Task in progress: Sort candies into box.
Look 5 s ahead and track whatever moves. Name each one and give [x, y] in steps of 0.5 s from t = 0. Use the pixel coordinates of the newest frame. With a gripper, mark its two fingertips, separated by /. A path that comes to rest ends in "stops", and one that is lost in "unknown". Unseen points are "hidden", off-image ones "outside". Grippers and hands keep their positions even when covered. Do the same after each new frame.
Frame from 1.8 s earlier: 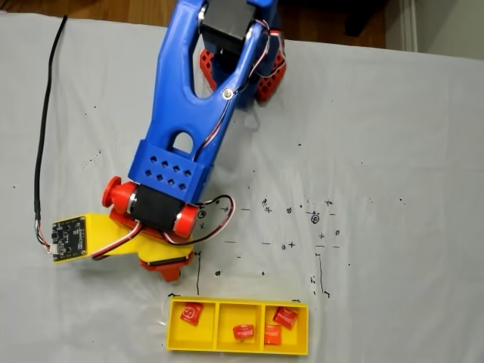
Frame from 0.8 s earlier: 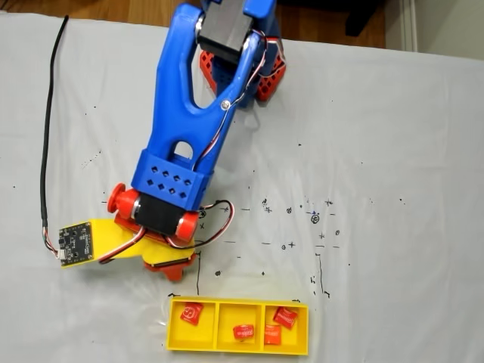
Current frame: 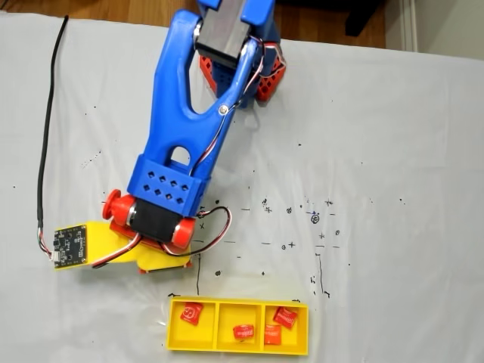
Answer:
gripper: [169, 278]/[186, 276] [190, 299]/[208, 299] [242, 335]/[261, 335] [250, 344]/[269, 344] [252, 346]/[270, 345] [252, 346]/[300, 345] [223, 351]/[224, 351] [177, 288]/[177, 288] [131, 241]/[133, 241] [127, 242]/[170, 242] [132, 237]/[170, 233]

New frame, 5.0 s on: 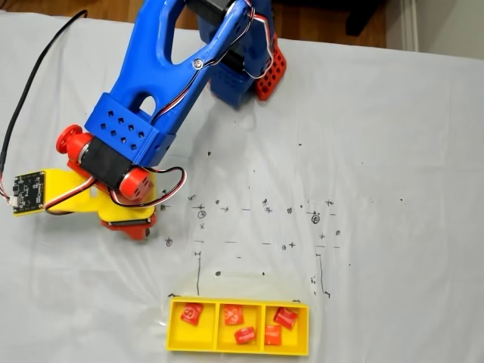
red wrapped candy with S logo: [191, 313] [191, 313] [191, 313] [191, 313] [191, 313] [191, 313] [191, 313] [191, 313] [197, 312] [203, 313] [203, 313]
gripper: [132, 237]/[170, 233] [129, 236]/[172, 232] [133, 234]/[181, 230] [136, 239]/[177, 236] [135, 244]/[151, 242] [159, 297]/[178, 298] [188, 331]/[207, 333] [190, 341]/[209, 343] [191, 345]/[228, 351] [191, 343]/[229, 349] [188, 329]/[188, 329]

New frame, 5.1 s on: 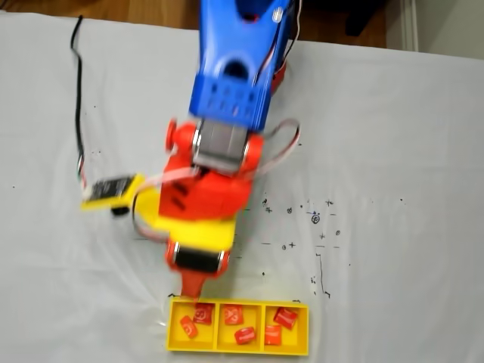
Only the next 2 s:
gripper: [192, 313]/[192, 313] [252, 204]/[252, 204] [262, 192]/[262, 192] [253, 195]/[253, 195] [241, 190]/[242, 190]

